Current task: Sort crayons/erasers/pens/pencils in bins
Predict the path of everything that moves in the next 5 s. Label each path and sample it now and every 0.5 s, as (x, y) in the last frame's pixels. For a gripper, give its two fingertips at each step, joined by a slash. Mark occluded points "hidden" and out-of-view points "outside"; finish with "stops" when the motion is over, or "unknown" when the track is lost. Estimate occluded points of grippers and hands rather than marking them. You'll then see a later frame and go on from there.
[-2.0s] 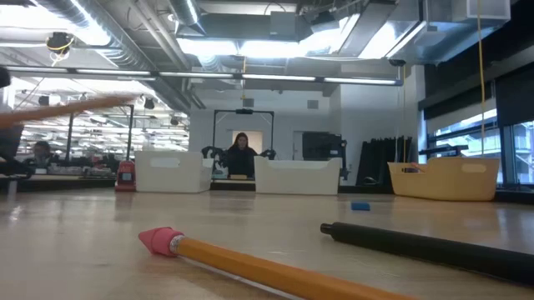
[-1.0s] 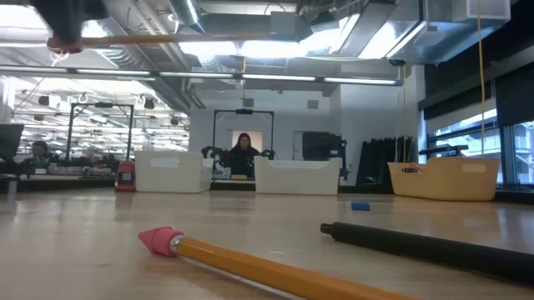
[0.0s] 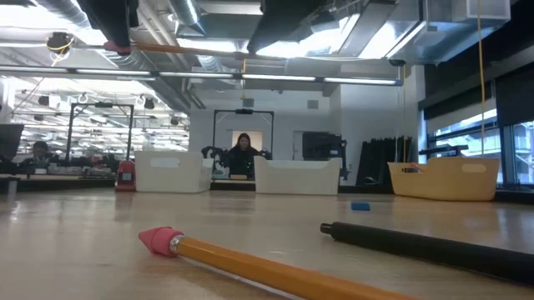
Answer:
orange pencil with pink cap eraser: (194, 52) (194, 48) (194, 48) (194, 47) (194, 46) (195, 44) (242, 52) (317, 46) (384, 31) (424, 61) (435, 105)
robot's left gripper: (123, 50)/(123, 48) (122, 49)/(121, 48) (122, 48)/(121, 47) (122, 48)/(122, 46) (121, 48)/(120, 46) (127, 51)/(125, 43) (127, 54)/(123, 43) (158, 57)/(157, 51) (217, 31)/(217, 26) (268, 10)/(271, 7) (270, 24)/(274, 22)
robot's right gripper: (252, 49)/(250, 54) (240, 25)/(238, 31) (236, 65)/(234, 67) (235, 66)/(234, 68) (233, 63)/(232, 64) (231, 62)/(231, 63) (265, 72)/(264, 73) (335, 44)/(334, 45) (393, 23)/(394, 23) (433, 70)/(435, 70) (443, 115)/(446, 114)

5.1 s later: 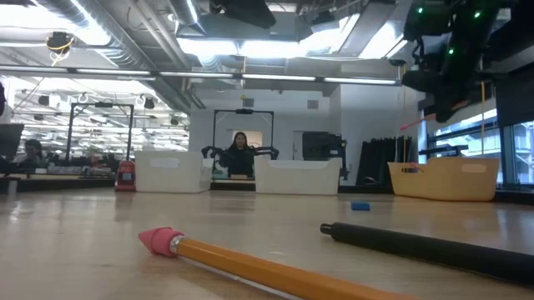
orange pencil with pink cap eraser: (437, 114) (446, 127) (444, 138) (440, 145) (437, 154) (436, 173) stops
robot's left gripper: (270, 24)/(274, 22) (270, 25)/(274, 22) (270, 25)/(274, 22) (270, 25)/(274, 22) (270, 25)/(274, 22) (270, 25)/(274, 22) (270, 25)/(274, 22) (270, 25)/(274, 22) (270, 18)/(273, 15) (234, 4)/outside (225, 3)/outside
robot's right gripper: (440, 120)/(442, 120) (448, 132)/(451, 132) (448, 144)/(451, 144) (442, 155)/(444, 154) (438, 157)/(441, 157) (436, 157)/(439, 157) (433, 158)/(440, 157) (425, 149)/(437, 148) (409, 90)/(417, 93) (387, 31)/(388, 43) (407, 78)/(415, 82)

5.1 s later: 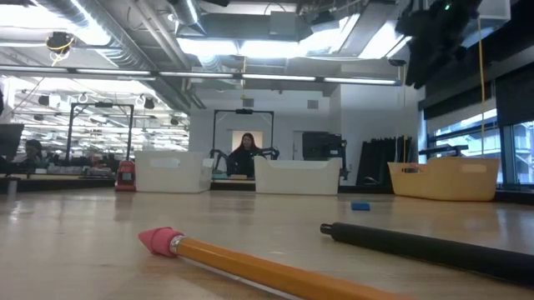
robot's left gripper: (227, 3)/outside (230, 4)/outside (230, 4)/outside (230, 4)/outside (230, 4)/outside (230, 4)/outside (230, 4)/outside (227, 7)/outside outside outside outside
robot's right gripper: (407, 85)/(415, 88) (413, 133)/(423, 132) (412, 157)/(422, 155) (413, 169)/(422, 167) (413, 175)/(422, 172) (413, 163)/(422, 161) (405, 110)/(412, 112) (401, 42)/(395, 52) (400, 42)/(385, 53) (367, 76)/(354, 82) (355, 90)/(340, 91)

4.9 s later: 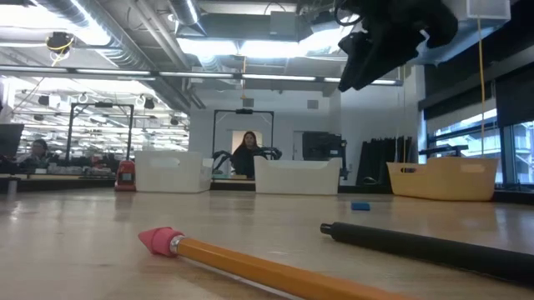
blue eraser: (360, 206) (360, 206) (360, 206) (360, 206) (360, 206) (360, 206) (360, 206) (360, 206) (360, 206) (357, 206) (345, 205)
robot's left gripper: outside (177, 3)/outside (177, 5)/outside (177, 5)/outside (177, 5)/outside (178, 6)/outside (178, 6)/outside (184, 3)/outside stops
robot's right gripper: (354, 89)/(340, 91) (368, 92)/(344, 92) (373, 157)/(346, 152) (380, 199)/(353, 193) (370, 199)/(345, 194) (372, 199)/(346, 194) (375, 211)/(349, 205) (370, 209)/(344, 204) (369, 209)/(350, 205) (365, 212)/(354, 211) (325, 168)/(322, 168)

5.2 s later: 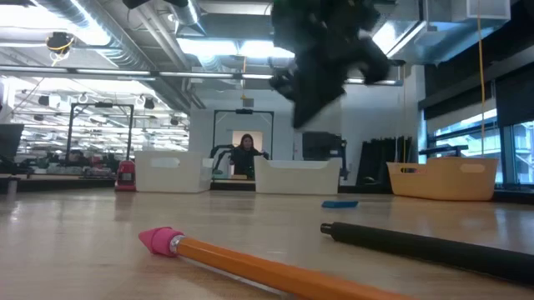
robot's left gripper: (184, 4)/outside (185, 4)/outside (230, 33)/(234, 22) (283, 70)/(288, 61) (306, 107)/(312, 100) (306, 125)/(312, 120) (306, 126)/(312, 120) (311, 120)/(320, 113) (338, 159)/(350, 155) (334, 190)/(345, 192) (333, 191)/(345, 193)
robot's right gripper: (297, 129)/(296, 129) (295, 65)/(295, 65) (338, 11)/(338, 11) outside stops

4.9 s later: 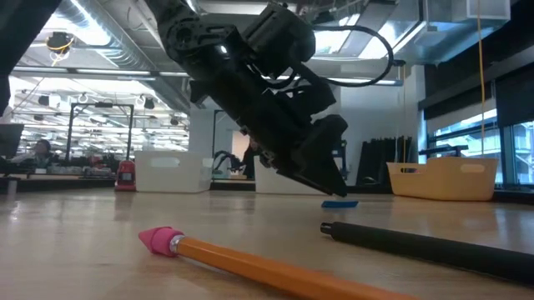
blue eraser: (340, 204) (340, 204) (340, 204) (340, 204) (341, 204) (343, 204) (339, 204) (332, 190) (310, 143) (268, 100) (238, 96)
robot's left gripper: (334, 190)/(345, 192) (336, 193)/(348, 195) (337, 197)/(348, 200) (338, 197)/(349, 199) (336, 201)/(347, 204) (337, 205)/(345, 208) (334, 210)/(339, 212) (331, 197)/(335, 198) (315, 141)/(318, 141) (269, 92)/(273, 90) (212, 107)/(217, 107)

